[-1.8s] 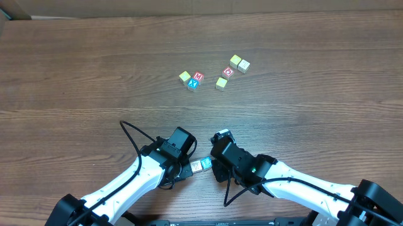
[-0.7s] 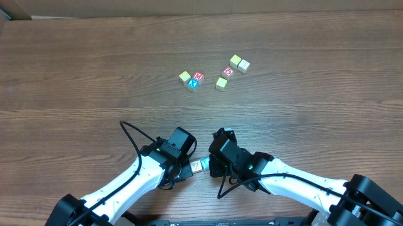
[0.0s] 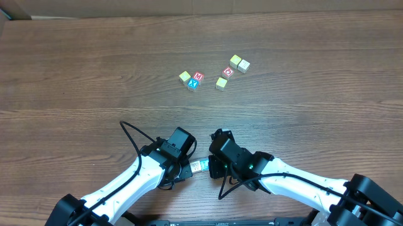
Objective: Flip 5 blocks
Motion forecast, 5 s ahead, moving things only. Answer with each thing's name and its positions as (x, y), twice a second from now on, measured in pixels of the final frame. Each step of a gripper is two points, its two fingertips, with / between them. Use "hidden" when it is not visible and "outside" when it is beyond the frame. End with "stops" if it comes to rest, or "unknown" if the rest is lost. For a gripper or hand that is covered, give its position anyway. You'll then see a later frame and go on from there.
white block with reddish drawing: (195, 167) (195, 168) (195, 169) (196, 169) (196, 168) (197, 165) (197, 161) (197, 156) stops
robot's left gripper: (179, 175)/(179, 175) (179, 175)/(179, 174) (178, 175)/(178, 175) (179, 174)/(179, 174) (180, 173)/(180, 173) (180, 165)/(180, 165) (183, 160)/(183, 160) (184, 159)/(185, 159) (180, 148)/(180, 148) (171, 129)/(171, 129) (182, 129)/(182, 129)
robot's right gripper: (212, 162)/(212, 162) (212, 164)/(212, 164) (212, 166)/(212, 166) (213, 166)/(213, 166) (213, 166)/(213, 166) (214, 167)/(214, 167) (211, 168)/(211, 168) (211, 170)/(211, 170) stops

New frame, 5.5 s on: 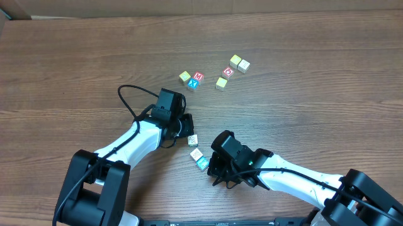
robot's left gripper: (189, 128)/(189, 128) (191, 134)/(191, 134) (190, 135)/(190, 135) (189, 135)/(189, 135) (188, 136)/(188, 136) (188, 137)/(188, 137) (188, 137)/(188, 137) (188, 138)/(188, 138) (186, 135)/(186, 135) (193, 123)/(193, 123) (200, 128)/(200, 128)

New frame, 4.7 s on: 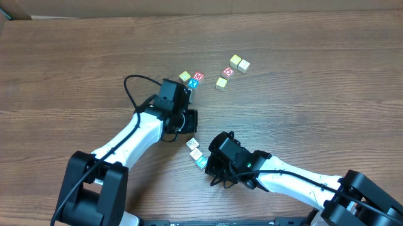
robot's left gripper: (195, 125)/(195, 125) (200, 128)/(200, 128) (201, 137)/(201, 137) (201, 138)/(201, 138) (200, 138)/(201, 138) (200, 139)/(200, 139) (199, 139)/(199, 139) (191, 119)/(191, 119) (178, 126)/(178, 126) (175, 125)/(175, 125) (176, 130)/(176, 130)

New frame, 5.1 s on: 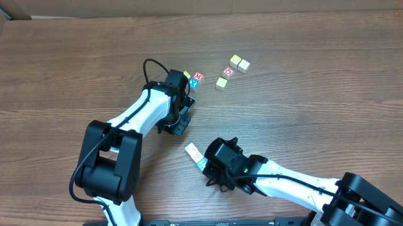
blue letter block: (203, 164) (202, 164) (201, 163) (201, 163) (201, 163) (200, 163) (199, 164) (198, 165) (197, 166) (197, 167) (195, 169)
robot's left gripper: (176, 130)/(176, 130) (179, 131)/(179, 132) (186, 138)/(186, 138) (185, 141)/(185, 141) (188, 142)/(188, 142) (190, 139)/(190, 139) (193, 139)/(193, 139) (194, 139)/(194, 139) (197, 139)/(197, 139) (197, 139)/(197, 139) (200, 141)/(200, 141)
robot's right gripper: (209, 172)/(209, 172) (208, 171)/(208, 171) (208, 170)/(208, 170) (207, 170)/(207, 170) (207, 170)/(207, 170) (205, 170)/(205, 170) (205, 171)/(205, 171) (203, 172)/(203, 172) (203, 173)/(203, 173) stops

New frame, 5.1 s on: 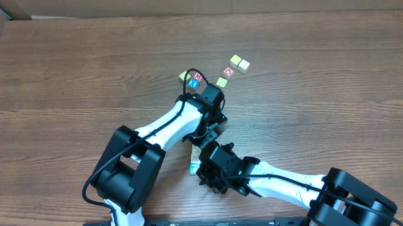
robot's left gripper: (201, 141)/(201, 141) (200, 138)/(200, 138) (175, 125)/(175, 125) (149, 115)/(149, 115) (124, 128)/(125, 128) (114, 169)/(115, 169) (95, 172)/(136, 171) stops
robot's right gripper: (201, 176)/(201, 176) (202, 176)/(202, 176) (217, 174)/(217, 174) (264, 159)/(264, 159) (278, 125)/(280, 125) (299, 149)/(303, 150) (297, 164)/(331, 168) (297, 164)/(331, 168) (297, 164)/(331, 168) (305, 142)/(339, 144) (321, 138)/(357, 134)

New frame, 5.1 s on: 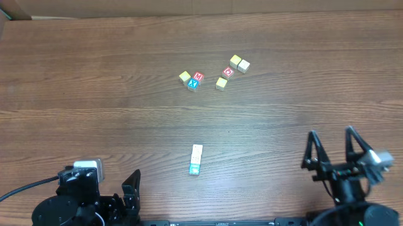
robot's left gripper: (95, 172)/(136, 172) (95, 172)/(136, 172) (95, 172)/(136, 172) (95, 172)/(136, 172) (95, 172)/(136, 172) (91, 151)/(135, 154) (109, 129)/(150, 140) (124, 124)/(160, 133) (120, 131)/(153, 135) stops
robot's right gripper: (312, 132)/(348, 128) (291, 126)/(322, 122) (286, 130)/(318, 126) stops

